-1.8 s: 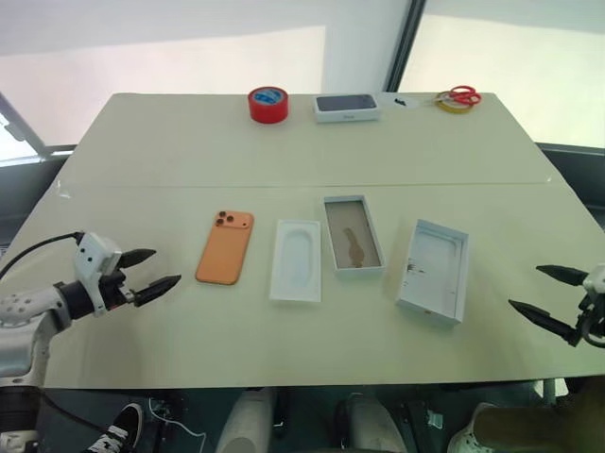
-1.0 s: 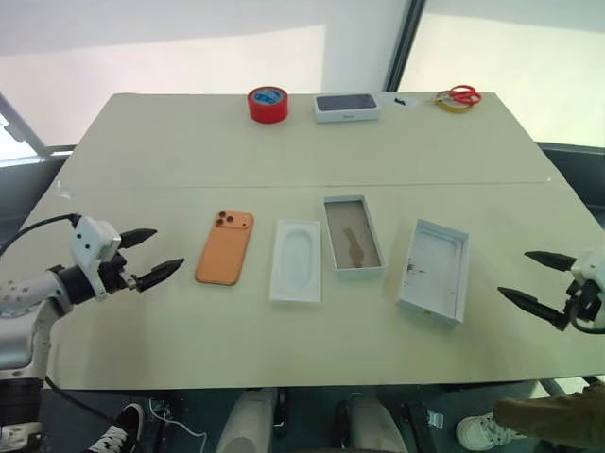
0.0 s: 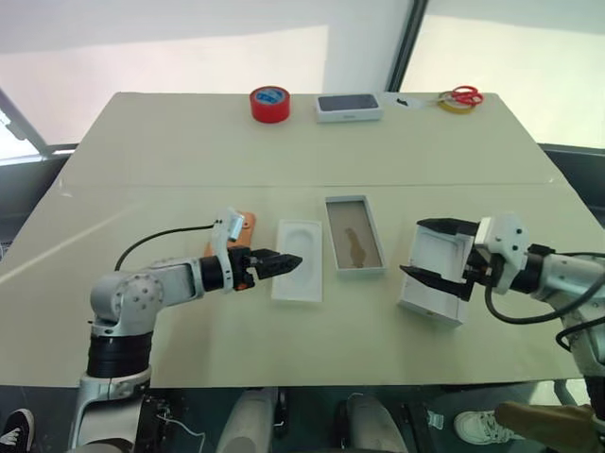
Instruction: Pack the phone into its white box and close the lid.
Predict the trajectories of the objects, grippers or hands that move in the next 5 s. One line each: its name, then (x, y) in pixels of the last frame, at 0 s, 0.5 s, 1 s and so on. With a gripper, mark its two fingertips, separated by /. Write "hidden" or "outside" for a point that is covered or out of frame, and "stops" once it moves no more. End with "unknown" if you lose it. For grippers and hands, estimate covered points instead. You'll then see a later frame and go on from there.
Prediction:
white insert tray: (297, 260) (297, 260) (313, 264) (305, 251) (297, 230) (297, 217) (305, 223) (313, 234) (320, 240) stops
white box base: (354, 236) (354, 236) (357, 236) (358, 236) (354, 238) (334, 240) (321, 243) stops
left gripper: (282, 255)/(302, 260) (286, 259)/(298, 257) (294, 267)/(300, 265) (285, 254)/(289, 251) (278, 236)/(280, 233) (278, 224)/(281, 222) (284, 228)/(288, 225) (293, 235)/(298, 233) (304, 234)/(309, 232) (285, 224)/(296, 228) (232, 217)/(250, 228)
right gripper: (416, 222)/(399, 266) (419, 226)/(402, 271) (420, 222)/(402, 265) (367, 241)/(361, 285) (348, 265)/(345, 284) (323, 273)/(320, 280) (334, 263)/(331, 284) (365, 256)/(361, 285) (366, 248)/(359, 277) (346, 236)/(341, 255) (313, 233)/(313, 236)

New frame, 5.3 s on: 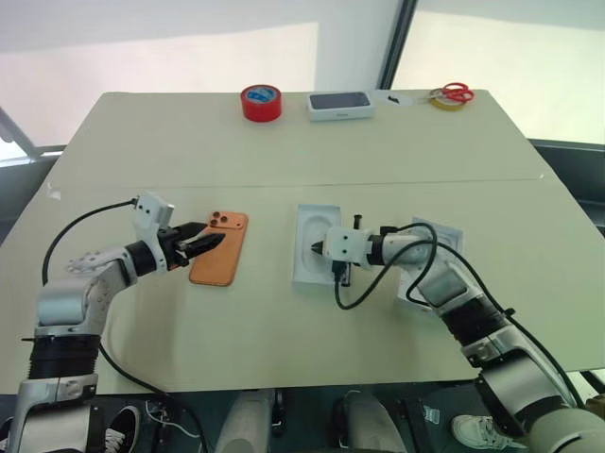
orange phone: (219, 248) (219, 248) (219, 248) (225, 243) (223, 243) (225, 239) (234, 234) (238, 230) (243, 212) (254, 201) (283, 221)
white insert tray: (317, 244) (317, 244) (317, 244) (317, 244) (317, 244) (317, 244) (317, 244) (314, 244) (302, 241) (293, 239) (293, 239)
white box base: (317, 247) (317, 247) (317, 247) (317, 247) (317, 247) (317, 247) (317, 247) (314, 247) (302, 244) (293, 242) (293, 242)
left gripper: (208, 225)/(226, 235) (190, 244)/(198, 241) (202, 252)/(213, 248) (224, 257)/(235, 255) (225, 256)/(231, 253) (227, 253)/(233, 250) (237, 249)/(243, 245) (241, 244)/(247, 240) (246, 226)/(252, 221) (257, 215)/(263, 211) (285, 233)/(291, 229)
right gripper: (311, 245)/(311, 248) (237, 227)/(237, 231) (239, 246)/(239, 250) (242, 246)/(242, 250) (243, 246)/(243, 250) (258, 240)/(258, 251) (306, 266)/(309, 302) (304, 278)/(305, 301) (292, 273)/(291, 292) (294, 261)/(291, 279) (341, 230)/(335, 256)

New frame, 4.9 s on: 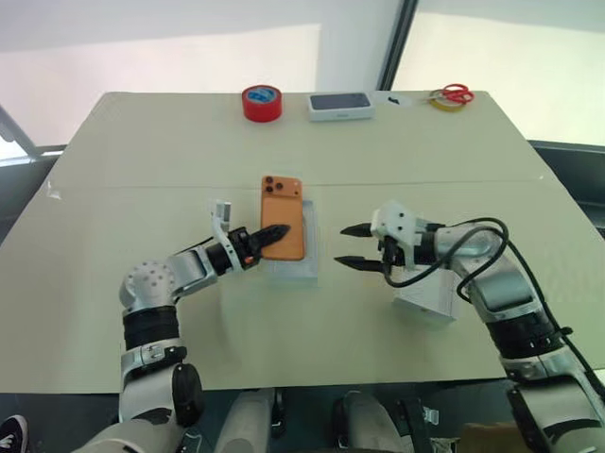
orange phone: (282, 218) (287, 233) (294, 237) (317, 239) (340, 242) (358, 244) (363, 245) (360, 245) (357, 244) stops
white insert tray: (293, 239) (293, 239) (293, 239) (317, 241) (340, 243) (358, 245) (363, 246) (360, 246) (357, 245) stops
white box base: (293, 242) (293, 242) (293, 242) (317, 244) (341, 246) (358, 248) (363, 249) (360, 249) (357, 248) stops
white box lid with phone picture: (430, 270) (430, 270) (430, 270) (436, 273) (441, 276) (456, 281) (475, 287) (476, 287) (473, 285) (470, 283) (468, 279)
left gripper: (285, 231)/(290, 227) (287, 238)/(296, 233) (273, 235)/(282, 229) (293, 240)/(299, 238) (313, 245)/(316, 246) (320, 243)/(322, 245) (308, 237)/(310, 239) (275, 223)/(284, 249) (261, 220)/(271, 261) (266, 231)/(271, 276) (271, 233)/(277, 279)
right gripper: (339, 232)/(334, 259) (346, 219)/(338, 245) (342, 218)/(334, 244) (354, 227)/(349, 242) (365, 235)/(365, 240) (393, 254)/(393, 257) (415, 271)/(415, 274) (450, 256)/(427, 271) (452, 267)/(426, 282) (427, 282)/(417, 288) (430, 281)/(426, 280)

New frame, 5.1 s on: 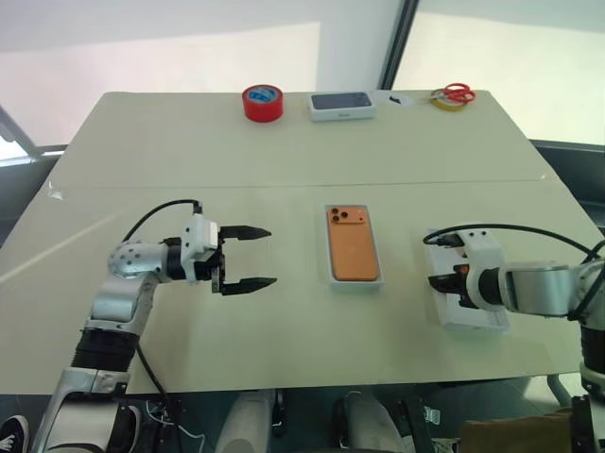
white box base: (354, 247) (354, 247) (354, 247) (354, 247) (354, 247) (354, 247) (357, 247) (362, 246) (366, 245) stops
white box lid with phone picture: (467, 278) (454, 197) (319, 195) (308, 236) (327, 239) (344, 248) (347, 247) (357, 243) (366, 240) stops
left gripper: (272, 233)/(278, 279) (274, 240)/(277, 251) (280, 221)/(282, 224) (288, 229)/(290, 232) (317, 233)/(319, 236) (331, 240)/(333, 242) (317, 254)/(319, 257) (328, 251)/(330, 253) (338, 238)/(340, 240) (345, 218)/(347, 220) (349, 227)/(351, 229)
right gripper: (432, 280)/(428, 278) (418, 207)/(414, 205) (312, 207)/(309, 203) (302, 238)/(298, 235) (334, 234)/(330, 230) (393, 244)/(387, 241) (380, 234)/(378, 236) (384, 233)/(382, 236) (399, 229)/(397, 231) (414, 217)/(413, 220) (389, 242)/(388, 244)

